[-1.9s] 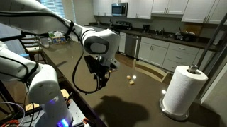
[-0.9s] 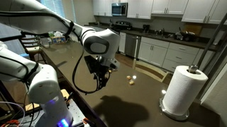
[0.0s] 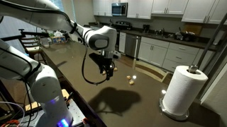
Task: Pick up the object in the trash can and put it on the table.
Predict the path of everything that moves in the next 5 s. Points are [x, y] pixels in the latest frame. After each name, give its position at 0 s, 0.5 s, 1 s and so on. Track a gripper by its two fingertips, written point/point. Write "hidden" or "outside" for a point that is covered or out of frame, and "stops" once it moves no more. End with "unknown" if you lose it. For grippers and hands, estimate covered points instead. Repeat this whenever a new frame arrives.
gripper: [108, 80]/[102, 74] [111, 69]/[104, 65] [112, 63]/[104, 61] [111, 62]/[104, 61] [111, 62]/[103, 60] [110, 63]/[103, 62] [110, 64]/[103, 63] [108, 65]/[101, 62] [105, 65]/[98, 63] [104, 67]/[97, 65] [104, 67]/[99, 65]

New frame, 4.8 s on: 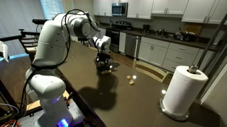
small wooden block: [101, 66] [102, 66] [102, 65] [104, 63] [106, 60] [111, 58] [117, 57] [121, 62] [121, 67] [121, 70] [120, 73]
gripper: [104, 67]/[98, 65] [103, 66]/[100, 65] [102, 66]/[101, 66] [103, 65]/[102, 65] [107, 62]/[106, 62] [111, 56]/[111, 56] [118, 56]/[118, 56] [122, 63]/[122, 63] [122, 68]/[121, 68] [122, 70]/[120, 69] [123, 70]/[118, 68]

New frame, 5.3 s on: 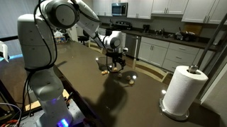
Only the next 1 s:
gripper: [122, 69]/[116, 67] [119, 70]/[113, 67] [116, 68]/[110, 65]

